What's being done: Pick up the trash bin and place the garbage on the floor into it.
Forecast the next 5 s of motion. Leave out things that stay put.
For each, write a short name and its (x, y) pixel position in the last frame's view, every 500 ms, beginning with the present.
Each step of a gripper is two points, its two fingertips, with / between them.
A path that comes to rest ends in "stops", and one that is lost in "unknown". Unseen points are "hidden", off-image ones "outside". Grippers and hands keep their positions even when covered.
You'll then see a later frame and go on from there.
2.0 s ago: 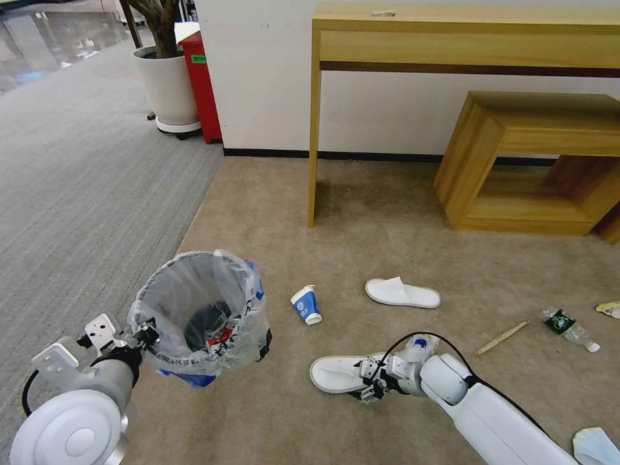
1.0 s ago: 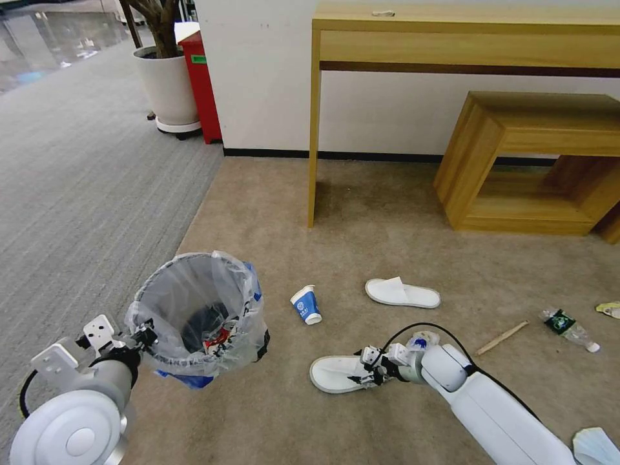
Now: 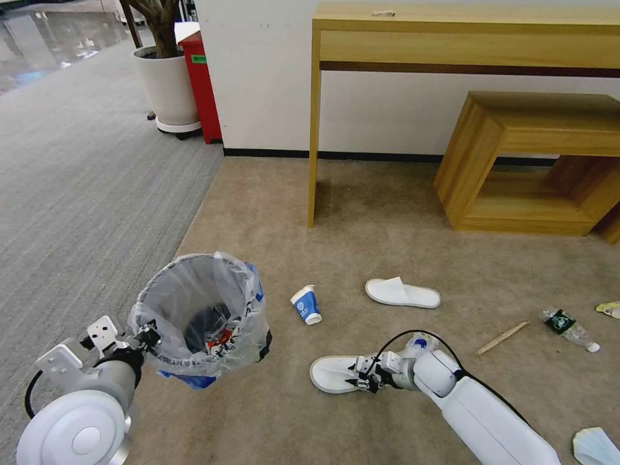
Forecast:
trash bin with plastic liner: (201, 320) (201, 319) (203, 320) (205, 321) (207, 322) (227, 325) (259, 336) (281, 347) (287, 348) (289, 346) (292, 345)
white slipper: (355, 374) (357, 372) (357, 367) (360, 359) (366, 335) (371, 279) (333, 244) (272, 231) (232, 267) (229, 303) (241, 320)
robot's left gripper: (154, 324)/(155, 324) (155, 324)/(155, 323) (154, 324)/(155, 324) (158, 325)/(158, 324) (155, 324)/(156, 324) (166, 323)/(166, 322) (218, 327)/(218, 327) (236, 334)/(236, 334) (244, 335)/(244, 335) (244, 331)/(245, 331) (245, 329)/(245, 329)
robot's right gripper: (350, 369)/(348, 382) (358, 370)/(356, 377) (355, 361)/(354, 365) (360, 353)/(360, 353) (369, 336)/(369, 336) (392, 281)/(392, 281) (345, 252)/(345, 253) (286, 244)/(286, 244) (244, 275)/(244, 275) (256, 317)/(256, 317) (263, 303)/(262, 312)

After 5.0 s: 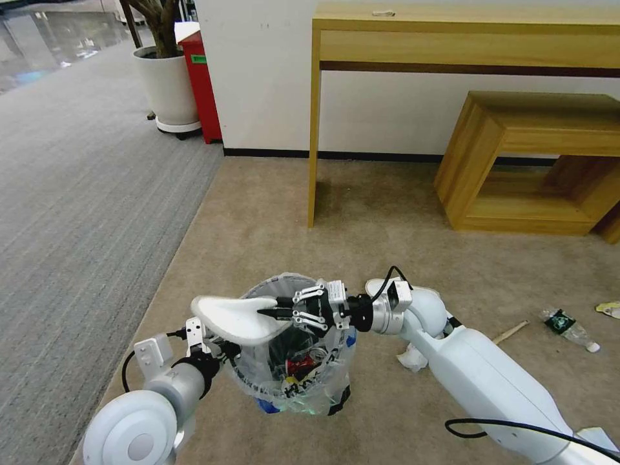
trash bin with plastic liner: (292, 345) (292, 345) (268, 340) (239, 326) (199, 314) (186, 313) (190, 313) (188, 313) stops
white slipper: (241, 320) (280, 356) (258, 353) (231, 339) (192, 327) (179, 326) (185, 326) (183, 326) stops
crumpled plastic bag: (419, 352) (419, 352) (419, 352) (419, 352) (419, 352) (426, 381) (433, 408) stops
white slipper: (402, 294) (402, 294) (402, 294) (402, 294) (402, 294) (407, 315) (412, 333) stops
robot's left gripper: (245, 329)/(245, 329) (245, 330)/(245, 329) (224, 330)/(225, 330) (202, 318)/(202, 318) (149, 313)/(149, 312) (134, 312)/(135, 312) (141, 312)/(142, 312) (137, 311)/(137, 311) stops
robot's right gripper: (263, 303)/(262, 312) (272, 279)/(268, 314) (316, 223)/(294, 256) (432, 201)/(394, 216) (475, 228)/(432, 230) (472, 228)/(429, 230) (477, 233)/(433, 235) (477, 322)/(434, 316) (470, 377)/(429, 369) (459, 397)/(420, 389) (455, 403)/(417, 395)

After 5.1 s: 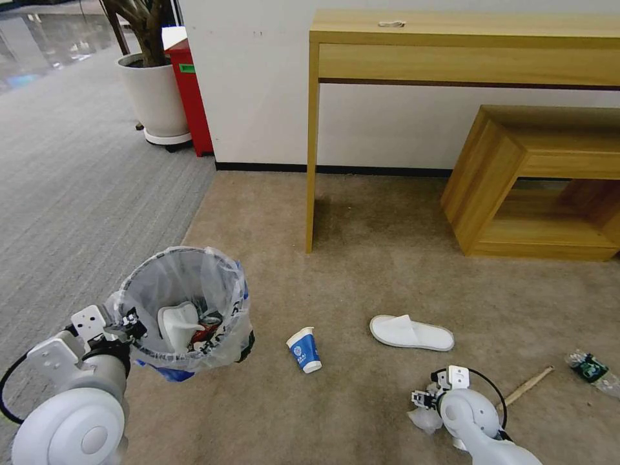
trash bin with plastic liner: (185, 312) (188, 312) (189, 312) (194, 314) (212, 324) (242, 338) (271, 353) (294, 361) (304, 365) (308, 371) (287, 363)
white slipper: (179, 325) (182, 325) (183, 326) (189, 328) (205, 336) (233, 349) (261, 363) (283, 371) (292, 375) (295, 381) (273, 376)
crumpled plastic bag: (433, 408) (433, 408) (432, 406) (430, 379) (411, 305) (367, 308) (323, 310) (297, 312) (297, 309) (301, 322) (286, 339)
robot's left gripper: (134, 312)/(134, 312) (138, 312)/(138, 312) (137, 312)/(138, 312) (143, 313)/(143, 313) (164, 319)/(164, 318) (207, 333)/(207, 333) (237, 341)/(237, 341) (248, 343)/(248, 342) (260, 345)/(260, 345) (261, 354)/(261, 353) (259, 352)/(259, 352)
robot's right gripper: (456, 404)/(417, 395) (460, 407)/(422, 398) (445, 404)/(427, 400) (436, 381)/(436, 381) (416, 284)/(416, 284) (354, 248)/(354, 248) (309, 290)/(309, 290) (291, 309)/(291, 309) (295, 296)/(292, 309) (304, 277)/(295, 317) (311, 277)/(301, 328)

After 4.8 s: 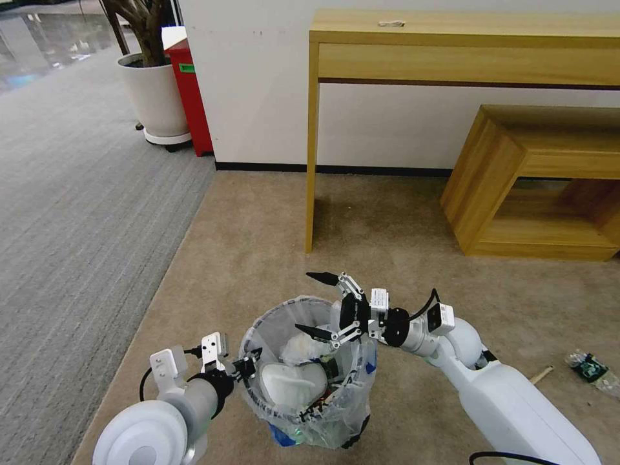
trash bin with plastic liner: (308, 372) (256, 350) (204, 327) (171, 314) (167, 315) (171, 314) (174, 315) (178, 316) stops
white slipper: (294, 385) (243, 364) (193, 344) (161, 332) (158, 332) (160, 331) (163, 332) (166, 333) stops
crumpled plastic bag: (306, 347) (255, 327) (204, 307) (171, 295) (167, 295) (171, 295) (174, 295) (178, 295) stops
white slipper: hidden hidden hidden (412, 334) (413, 338) (416, 349) stops
robot's left gripper: (261, 354)/(261, 354) (240, 346)/(240, 346) (161, 318)/(161, 318) (116, 313)/(117, 312) (116, 313)/(117, 313) (120, 313)/(120, 313) (126, 313)/(127, 313) stops
robot's right gripper: (309, 274)/(299, 325) (323, 259)/(307, 304) (393, 220)/(362, 239) (414, 238)/(379, 248) (414, 241)/(379, 252) (419, 243)/(382, 256) (425, 283)/(399, 305) (427, 300)/(412, 327) (427, 304)/(416, 332) (414, 314)/(405, 342) (402, 317)/(394, 345)

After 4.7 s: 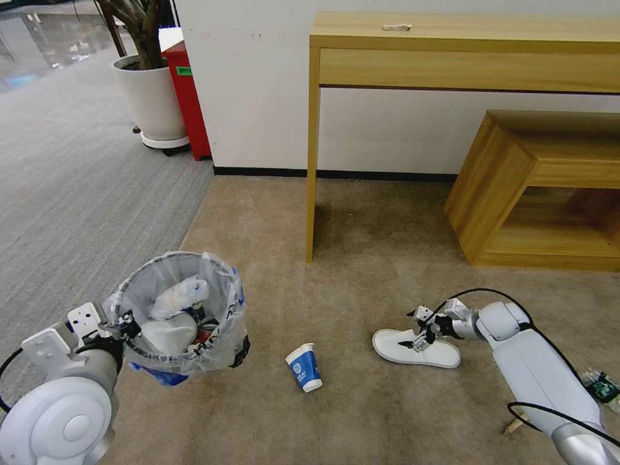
robot's right gripper: (410, 316)/(401, 344) (399, 320)/(390, 347) (405, 327)/(396, 354) (404, 336)/(399, 353) (406, 344)/(405, 346) (410, 345)/(410, 345) (407, 340)/(404, 350) (406, 339)/(401, 356) (411, 331)/(406, 348) (415, 325)/(409, 349) (403, 337)/(399, 352)

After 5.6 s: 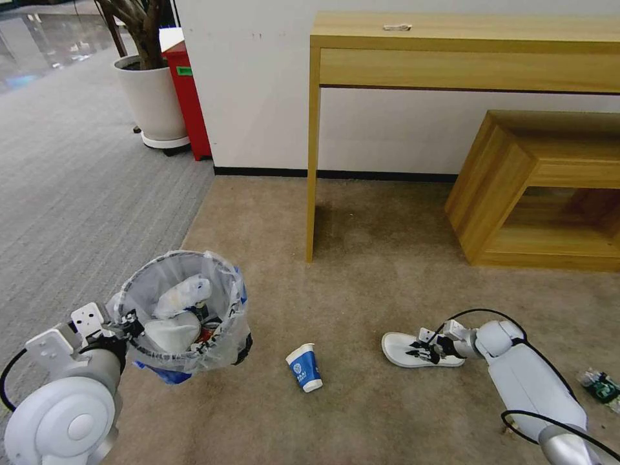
trash bin with plastic liner: (183, 315) (185, 315) (187, 313) (225, 327) (250, 337) (256, 342) (254, 341) (254, 340) (254, 339) (252, 338) (220, 325)
white slipper: (172, 332) (174, 331) (177, 330) (212, 344) (236, 354) (241, 358) (241, 357) (241, 357) (240, 357) (235, 357) (203, 345)
crumpled plastic bag: (183, 295) (185, 294) (188, 294) (227, 307) (252, 317) (257, 323) (256, 321) (256, 321) (255, 321) (253, 319) (221, 307)
white slipper: (422, 351) (425, 352) (406, 317) (354, 271) (302, 241) (251, 236) (263, 297) (275, 324) (266, 329) (259, 347) (230, 334)
robot's left gripper: (134, 314)/(134, 313) (136, 314)/(137, 313) (139, 311)/(139, 311) (155, 313)/(155, 313) (204, 329)/(204, 329) (210, 331)/(210, 330) (209, 330)/(210, 329) (209, 329)/(210, 329) (210, 329)/(211, 329) (208, 328)/(208, 328) (174, 318)/(175, 317)
robot's right gripper: (411, 348)/(409, 353) (415, 351)/(415, 351) (405, 317)/(405, 317) (381, 277)/(381, 277) (301, 232)/(301, 232) (261, 241)/(261, 241) (276, 309)/(276, 309) (291, 320)/(291, 320) (276, 298)/(281, 318) (271, 265)/(276, 316) (324, 182)/(300, 214)

